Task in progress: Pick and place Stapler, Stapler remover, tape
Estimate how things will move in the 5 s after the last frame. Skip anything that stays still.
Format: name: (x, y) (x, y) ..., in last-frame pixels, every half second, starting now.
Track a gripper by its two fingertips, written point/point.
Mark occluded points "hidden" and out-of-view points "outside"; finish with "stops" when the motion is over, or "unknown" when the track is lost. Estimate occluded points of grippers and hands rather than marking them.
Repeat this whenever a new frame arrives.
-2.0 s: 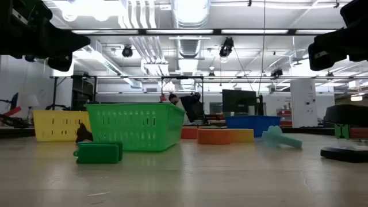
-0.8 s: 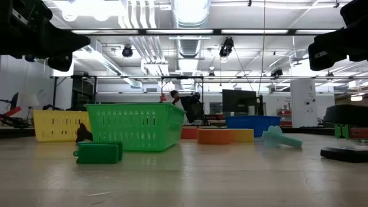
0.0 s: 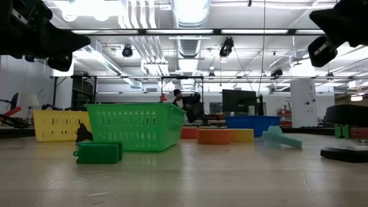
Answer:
yellow tape roll: (240, 136) (240, 136) (240, 136) (239, 136) (239, 127) (241, 104) (241, 90) hidden hidden hidden hidden
robot's right gripper: (309, 17)/(308, 17) (282, 62)/(281, 68) (253, 104)/(259, 111) (238, 135)/(246, 136) (238, 134)/(241, 134) (235, 113)/(236, 113) (250, 88)/(251, 89) (260, 108)/(261, 107) (262, 119)/(263, 119) (261, 121)/(264, 120) (256, 117)/(263, 115)

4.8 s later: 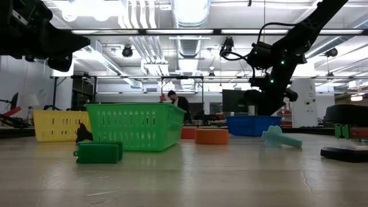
orange tape roll: (212, 136) (212, 136) (212, 136) (212, 136) (213, 130) (216, 120) (219, 110) (235, 87) (250, 94) (256, 110) (257, 116)
robot's right gripper: (259, 121)/(265, 119) (245, 102)/(251, 102) (224, 95)/(225, 99) (211, 123)/(213, 124) (209, 131)/(210, 131) (209, 134)/(209, 134) (214, 111)/(214, 112) (237, 82)/(238, 81) (252, 91)/(254, 91) (262, 112)/(263, 112) (259, 114)/(261, 114)

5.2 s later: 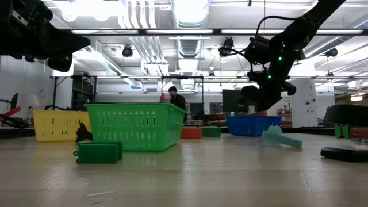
green tape roll: (211, 132) (211, 132) (211, 132) (211, 132) (211, 132) (211, 132) (211, 132) (211, 132) (211, 132) (212, 127) (217, 119)
robot's right gripper: (259, 114)/(261, 113) (259, 118)/(261, 118) (259, 118)/(260, 118) (259, 119)/(260, 118) (258, 119)/(262, 118) (240, 108)/(245, 107) (221, 108)/(222, 107) (209, 124)/(209, 121) (208, 138)/(209, 134) (210, 133)/(210, 132) (215, 110)/(215, 109)

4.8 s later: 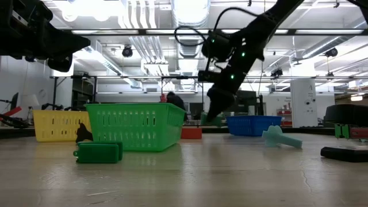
green tape roll: (211, 120) (225, 117) (239, 114) (247, 112) hidden hidden hidden hidden hidden hidden hidden
robot's right gripper: (208, 121)/(208, 120) (226, 92)/(226, 92) (243, 105)/(244, 105) (243, 121)/(244, 120) (244, 128)/(246, 128) (239, 122)/(243, 121) (236, 113)/(241, 112) (216, 106)/(216, 106) (197, 120)/(197, 119) (192, 135)/(192, 132) (193, 132)/(193, 132)

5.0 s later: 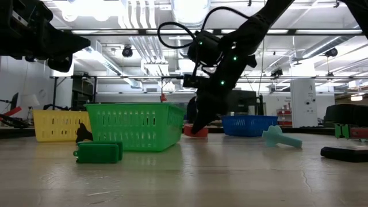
red tape roll: (196, 131) (217, 120) (237, 108) (242, 109) (242, 114) stops
robot's right gripper: (193, 132)/(193, 132) (208, 110)/(209, 109) (233, 106)/(234, 105) (238, 116)/(239, 115) (239, 119)/(240, 118) (235, 117)/(240, 113) (231, 95)/(237, 93) (244, 89)/(245, 92) (264, 110)/(264, 112) (277, 121)/(278, 123) (277, 124)/(278, 126)

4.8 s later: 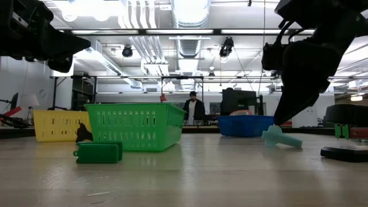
light teal staple remover: (281, 137) (281, 137) (281, 137) (281, 137) (275, 133) (230, 85) (199, 94) (169, 103) hidden hidden hidden
robot's right gripper: (276, 122)/(276, 125) (275, 125)/(277, 128) (277, 128)/(278, 130) (278, 129)/(278, 129) (270, 123)/(270, 123) (230, 79)/(230, 79) (183, 73)/(183, 73) (160, 93)/(160, 93) (160, 110)/(160, 110) (158, 113)/(159, 113) (171, 87)/(174, 89)

